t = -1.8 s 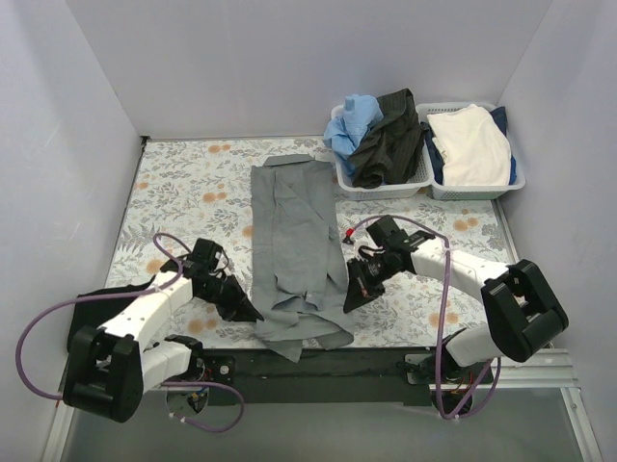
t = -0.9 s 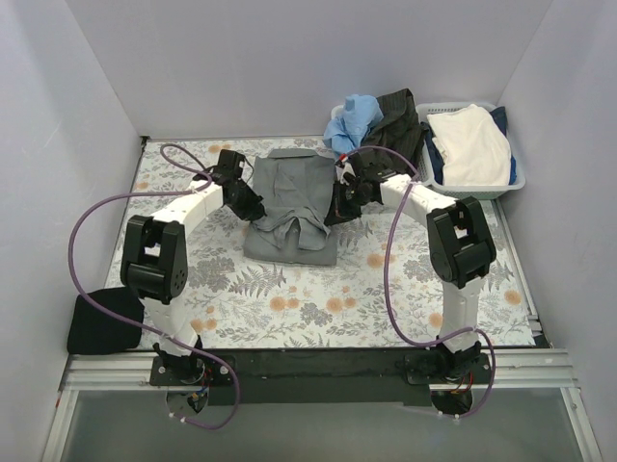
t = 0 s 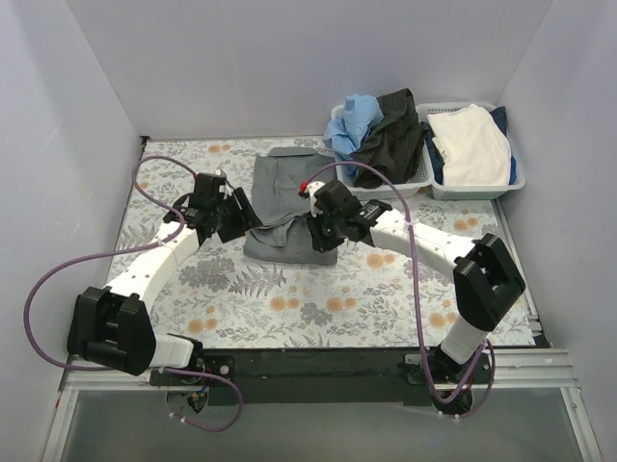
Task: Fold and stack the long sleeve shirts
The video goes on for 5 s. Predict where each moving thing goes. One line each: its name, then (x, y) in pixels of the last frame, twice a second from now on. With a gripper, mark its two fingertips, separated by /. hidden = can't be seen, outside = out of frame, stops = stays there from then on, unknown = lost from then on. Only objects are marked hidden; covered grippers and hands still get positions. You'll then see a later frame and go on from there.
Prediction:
grey long sleeve shirt: (292, 207) (292, 207) (292, 207) (292, 207) (292, 207) (285, 212) (272, 219) (271, 222) (277, 234) (288, 249) (289, 249)
robot's left gripper: (244, 232)/(261, 222) (237, 251)/(254, 242) (235, 252)/(253, 242) (232, 253)/(252, 242) (232, 259)/(253, 246) (225, 269)/(246, 250) (214, 276)/(231, 252) (218, 272)/(234, 249) (204, 273)/(220, 249) (213, 254)/(229, 233) (211, 255)/(228, 235)
robot's right gripper: (315, 246)/(318, 244) (296, 245)/(296, 245) (279, 226)/(279, 226) (293, 181)/(295, 181) (320, 226)/(326, 224) (299, 256)/(304, 253) (284, 230)/(292, 225) (305, 211)/(313, 208) (316, 254)/(323, 250) (293, 218)/(307, 211) (281, 229)/(296, 224)

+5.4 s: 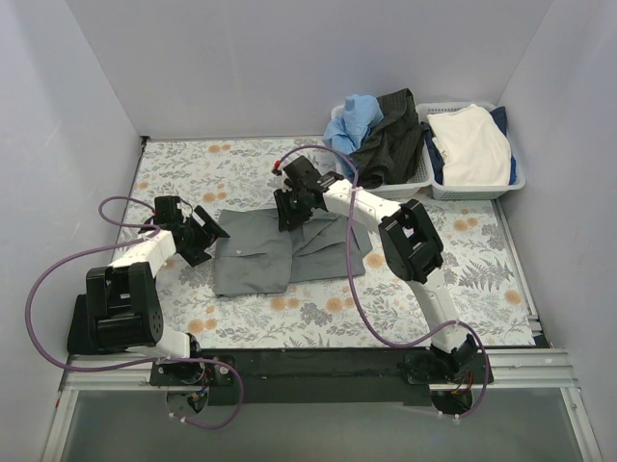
grey long sleeve shirt: (289, 249) (291, 247) (292, 245) (291, 246) (274, 242) (267, 239) (262, 237) (254, 235) (251, 232) (252, 229) (257, 228)
robot's left gripper: (211, 255)/(229, 235) (214, 258)/(231, 238) (221, 257)/(232, 244) (228, 249)/(230, 247) (208, 233)/(210, 231) (207, 231)/(208, 229) (203, 223)/(205, 221) (203, 219)/(204, 217) (208, 206)/(210, 204) (209, 203)/(211, 201) (228, 204)/(231, 203)
robot's right gripper: (280, 228)/(286, 226) (283, 219)/(283, 219) (280, 202)/(283, 201) (300, 221)/(312, 217) (283, 230)/(286, 228) (266, 240)/(266, 240) (295, 215)/(305, 211) (308, 257)/(315, 253) (303, 267)/(310, 262) (329, 245)/(342, 241) (314, 239)/(325, 236)

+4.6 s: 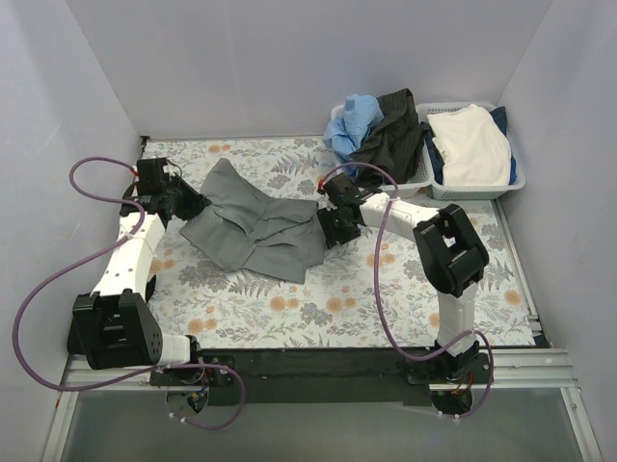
grey long sleeve shirt: (252, 229) (258, 228) (272, 236) (275, 237) (274, 238) (271, 238) (268, 238) (268, 238) (269, 238) (271, 239) (273, 242)
robot's left gripper: (209, 203)/(211, 201) (230, 203)/(233, 202) (282, 210)/(287, 208) (283, 230)/(310, 226) (232, 214)/(257, 199) (212, 241)/(232, 222) (210, 249)/(229, 230) (208, 252)/(226, 232) (208, 230)/(227, 210) (251, 234)/(268, 226) (254, 268)/(264, 264)
robot's right gripper: (328, 246)/(340, 242) (314, 239)/(325, 236) (309, 246)/(319, 243) (332, 240)/(347, 239) (294, 253)/(309, 248) (283, 258)/(295, 254) (260, 242)/(260, 242) (261, 254)/(261, 254) (298, 270)/(311, 265) (294, 221)/(295, 221) (301, 229)/(301, 229)

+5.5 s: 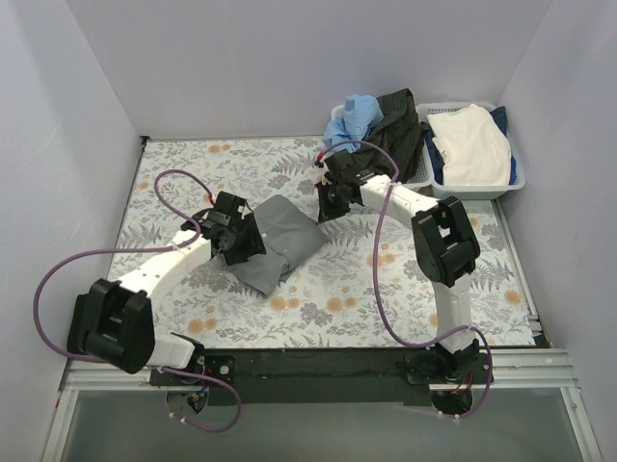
grey long sleeve shirt: (275, 244) (278, 245) (281, 246) (282, 242) (274, 238) (270, 239) (262, 241) (246, 246) (246, 246) (249, 235) (253, 231)
robot's left gripper: (248, 260)/(266, 253) (263, 275)/(275, 271) (263, 288)/(276, 285) (243, 277)/(258, 271) (231, 275)/(251, 267) (213, 243)/(240, 229) (216, 232)/(241, 216) (207, 221)/(229, 203) (220, 237)/(241, 221) (226, 219)/(248, 207) (239, 211)/(261, 203)
robot's right gripper: (319, 220)/(319, 220) (293, 239)/(293, 239) (303, 251)/(303, 251) (312, 245)/(315, 243) (316, 241)/(319, 240) (323, 244)/(327, 243) (296, 268)/(299, 267) (294, 267)/(298, 261) (315, 270)/(325, 243) (281, 271)/(285, 243) (261, 274)/(264, 247)

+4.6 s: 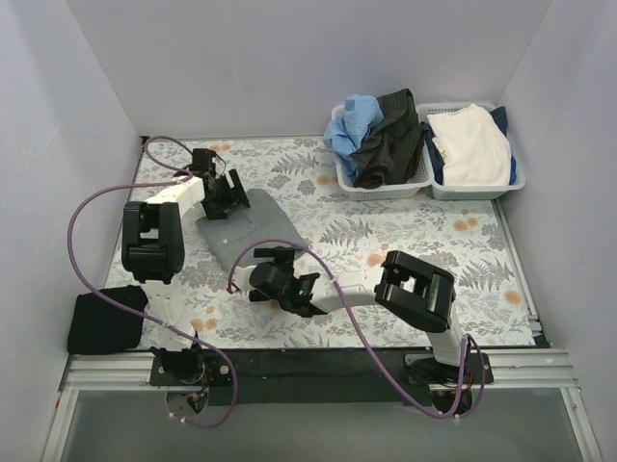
grey long sleeve shirt: (250, 233) (254, 231) (255, 231) (253, 235) (245, 252) (264, 226) (285, 247) (307, 238) (319, 232) (320, 233) (325, 233)
robot's left gripper: (228, 216)/(250, 205) (239, 212)/(261, 203) (238, 214)/(261, 206) (222, 202)/(247, 191) (183, 197)/(208, 178) (162, 203)/(182, 179) (168, 202)/(190, 178) (205, 221)/(226, 201) (228, 226)/(249, 209) (237, 223)/(260, 206) (198, 224)/(216, 201)
robot's right gripper: (275, 275)/(279, 247) (260, 271)/(263, 244) (263, 261)/(264, 248) (262, 267)/(262, 267) (248, 275)/(248, 275) (289, 217)/(289, 217) (314, 246)/(314, 246) (333, 229)/(333, 230) (370, 219)/(378, 224) (309, 225)/(323, 222) (283, 247)/(297, 233)

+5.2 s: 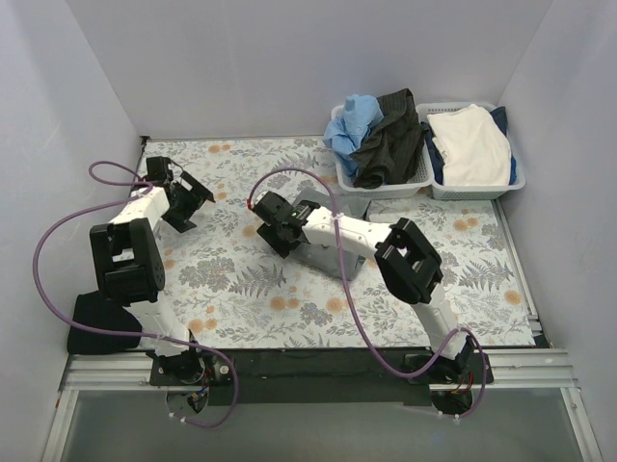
grey long sleeve shirt: (328, 233) (339, 231) (338, 241) (292, 271) (290, 272) (290, 272) (290, 272) (294, 267) (304, 257) (307, 252) (307, 252)
robot's left gripper: (196, 224)/(214, 201) (196, 224)/(214, 200) (197, 225)/(214, 201) (197, 226)/(215, 203) (209, 218)/(229, 197) (247, 218)/(267, 202) (257, 225)/(277, 209) (257, 236)/(277, 222) (256, 236)/(277, 223) (252, 236)/(274, 222) (241, 233)/(267, 219)
robot's right gripper: (287, 248)/(301, 233) (305, 239)/(306, 237) (302, 245)/(302, 245) (273, 255)/(285, 243) (305, 256)/(321, 245) (313, 262)/(326, 254) (309, 263)/(312, 262) (314, 249)/(314, 249) (329, 227)/(329, 227) (319, 226)/(327, 223) (317, 221)/(337, 214)

